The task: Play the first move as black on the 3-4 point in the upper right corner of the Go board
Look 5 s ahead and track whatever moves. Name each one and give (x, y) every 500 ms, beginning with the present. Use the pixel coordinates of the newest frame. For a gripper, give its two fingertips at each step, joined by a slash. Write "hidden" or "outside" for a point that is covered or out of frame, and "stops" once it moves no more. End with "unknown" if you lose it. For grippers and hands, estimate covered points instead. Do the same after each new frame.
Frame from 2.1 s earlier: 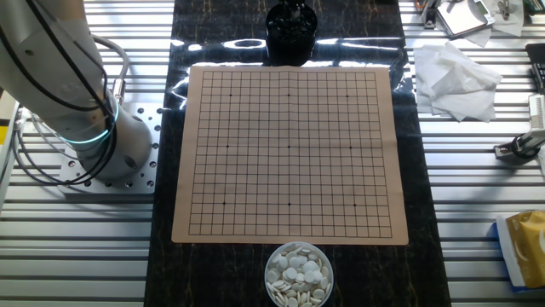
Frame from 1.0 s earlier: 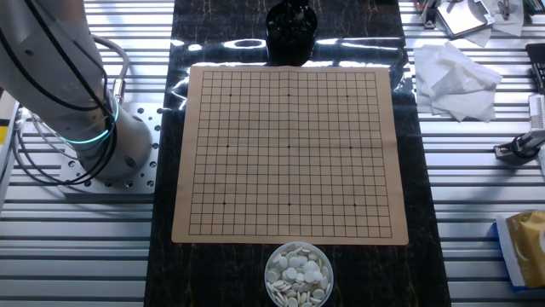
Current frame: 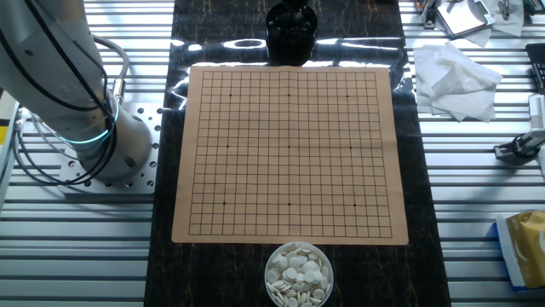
black Go stone: (290, 22) (291, 17) (292, 8) (295, 6) (298, 4) (301, 5) (303, 8) (304, 10) (307, 19) (309, 30) (314, 50)
gripper: (295, 20)/(296, 21) (294, 17)/(294, 17) (292, 7)/(292, 7) (289, 6)/(290, 6) (297, 4)/(297, 5) (302, 6)/(303, 6) (304, 10)/(305, 10) (304, 10)/(305, 10) (303, 10)/(304, 11) (304, 27)/(305, 28) (316, 51)/(317, 51)

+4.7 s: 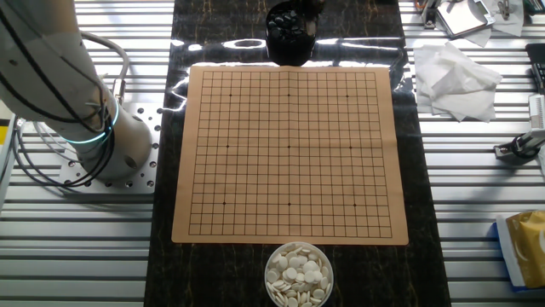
black Go stone: (310, 34) (316, 61) (317, 76) (316, 75) (316, 76) (317, 80) (320, 100) (324, 132) (326, 148) stops
gripper: (313, 40)/(314, 40) (318, 66)/(319, 66) (318, 71)/(319, 72) (318, 71)/(319, 71) (318, 70)/(319, 71) (319, 75)/(320, 76) (324, 94)/(325, 95) (326, 132)/(327, 132) (329, 145)/(330, 146) stops

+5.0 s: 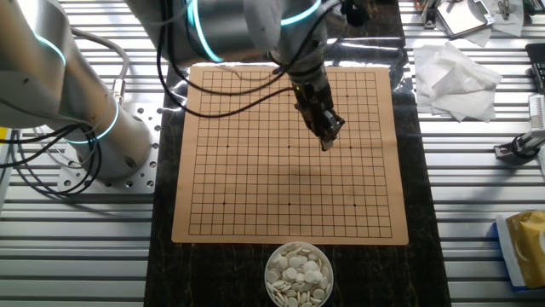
black Go stone: (324, 149) (323, 148) (325, 150) (332, 163) (341, 175) (348, 173) (346, 173) (344, 172) (345, 174) (344, 175) (343, 181)
gripper: (326, 145)/(327, 146) (326, 144)/(327, 145) (326, 144)/(327, 145) (333, 155)/(334, 156) (343, 177)/(344, 178) (349, 170)/(350, 171) (347, 169)/(348, 170) (345, 168)/(346, 169) (347, 170)/(348, 171) (346, 171)/(347, 172) (345, 176)/(345, 177)

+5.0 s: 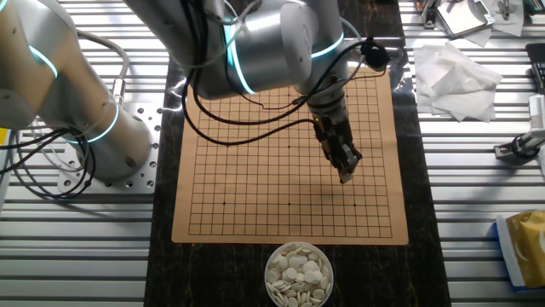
black Go stone: (343, 181) (350, 187) (357, 195) (364, 203) (367, 207) stops
gripper: (345, 177)/(345, 178) (352, 183)/(353, 184) (356, 192)/(357, 193) (368, 200)/(368, 201) stops

